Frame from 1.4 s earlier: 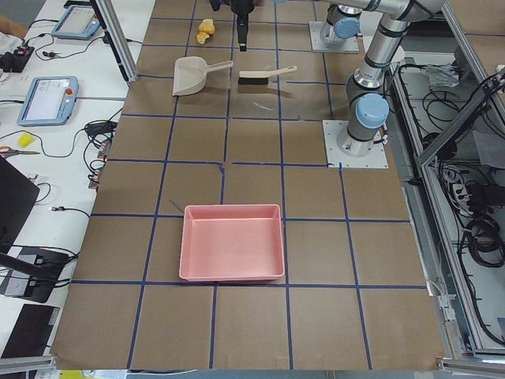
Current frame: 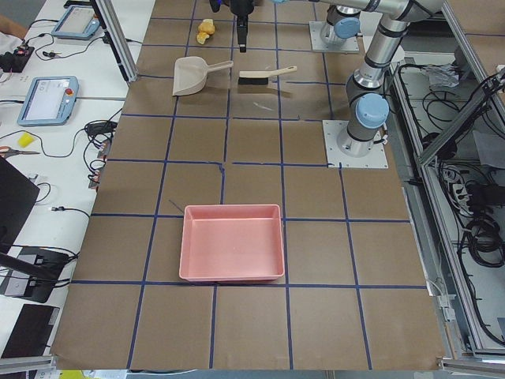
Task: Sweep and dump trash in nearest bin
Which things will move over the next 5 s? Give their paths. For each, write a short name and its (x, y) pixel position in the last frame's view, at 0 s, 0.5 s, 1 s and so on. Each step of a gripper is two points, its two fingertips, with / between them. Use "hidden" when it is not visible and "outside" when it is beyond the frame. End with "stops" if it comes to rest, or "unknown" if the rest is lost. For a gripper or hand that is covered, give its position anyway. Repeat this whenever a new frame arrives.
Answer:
beige dustpan: (194, 75) (194, 75) (194, 75) (194, 75) (194, 75) (194, 75) (194, 75) (193, 76) (193, 77) (191, 64) (188, 45)
robot's left gripper: (243, 53)/(244, 37) (243, 53)/(244, 38) (243, 53)/(244, 37) (243, 53)/(244, 37) (244, 53)/(245, 37) (244, 53)/(245, 37) (245, 54)/(246, 38) (245, 53)/(246, 38) (252, 53)/(253, 37) (259, 55)/(260, 40) (272, 59)/(274, 45)
robot's right gripper: outside (236, 4)/outside (225, 15)/(226, 5) (213, 37)/(212, 28) (217, 58)/(215, 48) (221, 70)/(220, 60) (223, 72)/(221, 64) (224, 75)/(222, 67) (223, 74)/(222, 70) (217, 65)/(216, 62) (216, 40)/(214, 36)

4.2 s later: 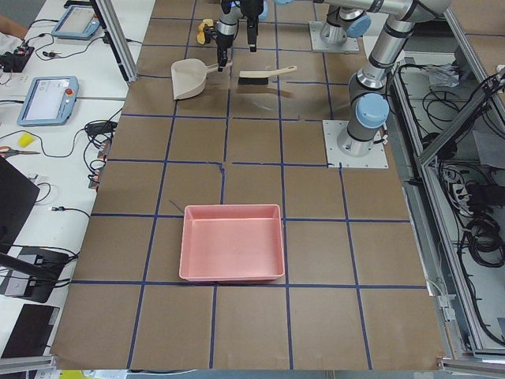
beige dustpan: (193, 77) (190, 58) (188, 39) (198, 22) (203, 13) (207, 9) (210, 5) (212, 4) (213, 6) stops
robot's left gripper: (254, 53)/(255, 37) (264, 57)/(265, 42) (275, 60)/(277, 47) (279, 63)/(280, 50) (282, 65)/(283, 54) (283, 72)/(285, 60) (282, 74)/(285, 63) (283, 77)/(285, 68) (284, 77)/(285, 71) (284, 76)/(285, 72) (282, 72)/(283, 68)
robot's right gripper: (222, 73)/(221, 69) (216, 60)/(214, 56) (217, 29)/(215, 25) (223, 3)/(219, 1) outside outside outside outside outside outside outside

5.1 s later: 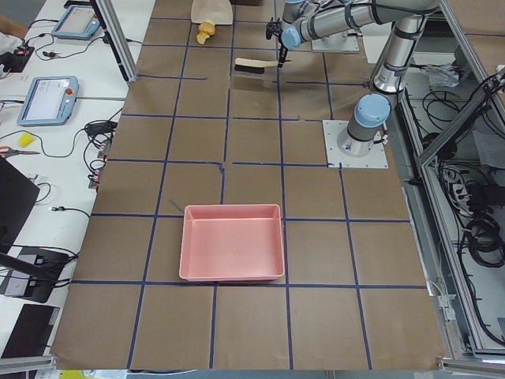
beige brush with black bristles: (257, 66) (243, 53) (230, 45) (217, 40) (208, 37) (206, 38) (203, 39) (207, 36) (211, 32) (213, 28) (216, 25)
orange-yellow lump: (207, 28) (207, 28) (207, 28) (207, 28) (207, 28) (207, 28) (207, 28) (207, 25) (208, 20) (209, 17) (210, 14)
small bread piece: (202, 37) (202, 37) hidden hidden hidden hidden (203, 35) (204, 30) (205, 25) (207, 21) hidden
robot's left gripper: (280, 68)/(281, 65) (267, 55)/(268, 51) (250, 43)/(250, 39) (236, 40)/(237, 36) (229, 40)/(230, 36) (225, 43)/(225, 39) (224, 43)/(224, 39) (228, 40)/(228, 37) (231, 35)/(232, 32) (234, 32)/(235, 28) (234, 30)/(235, 26)

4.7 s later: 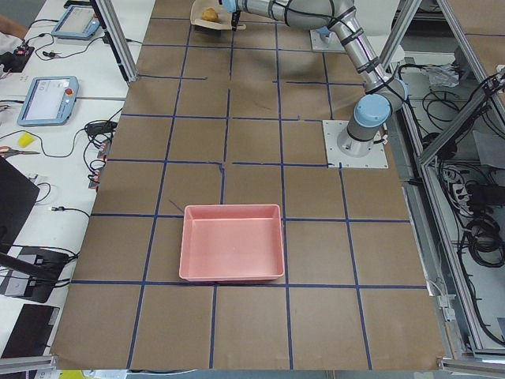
beige brush with black bristles: (215, 27) (216, 24) (218, 20) (220, 19) (221, 18) (217, 21) (212, 23) (208, 25) (204, 25) (199, 25) (193, 38)
robot's left gripper: (234, 31)/(235, 28) (236, 29)/(237, 26) (238, 25)/(239, 22) (241, 22)/(242, 19) (241, 24)/(242, 21) (235, 26)/(236, 22) (229, 31)/(230, 28) (229, 30)/(230, 27) (228, 28)/(229, 24) (221, 29)/(222, 25) (213, 39)/(214, 35)

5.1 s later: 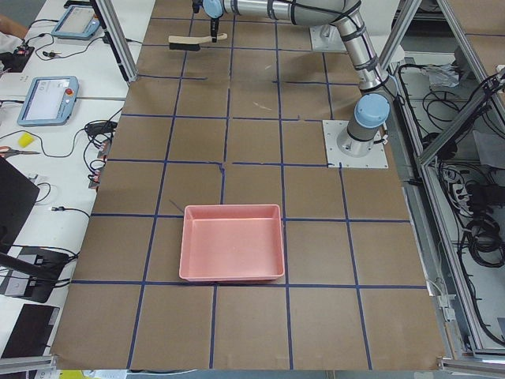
beige brush with black bristles: (192, 42) (216, 56) (237, 66) (249, 71) (252, 72) (255, 73) stops
robot's left gripper: (214, 42)/(215, 39) (239, 54)/(238, 51) (263, 69)/(263, 66) (273, 69)/(273, 66) (276, 70)/(276, 66) (277, 72)/(277, 69) (278, 73)/(278, 70) (279, 75)/(279, 71) (278, 76)/(278, 67) (271, 71)/(272, 59) (255, 66)/(256, 54)

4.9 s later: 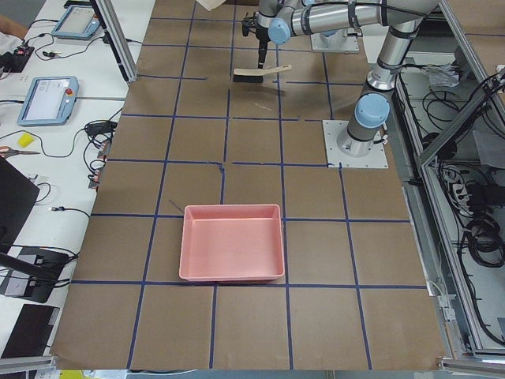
beige dustpan: (210, 1) (204, 13) (197, 26) (191, 38) (193, 50) (195, 61) (196, 69) (197, 72) (198, 75) stops
robot's left gripper: (259, 68)/(261, 56) (247, 57)/(250, 44) (241, 48)/(245, 34) (235, 52)/(238, 37) stops
robot's right gripper: outside outside (224, 10)/(222, 7) (219, 31)/(219, 28) (219, 51)/(218, 47) (221, 59)/(221, 55) (224, 64)/(223, 60) (225, 67)/(225, 63) (226, 70)/(226, 66) (226, 71)/(225, 64) (223, 60)/(222, 52)

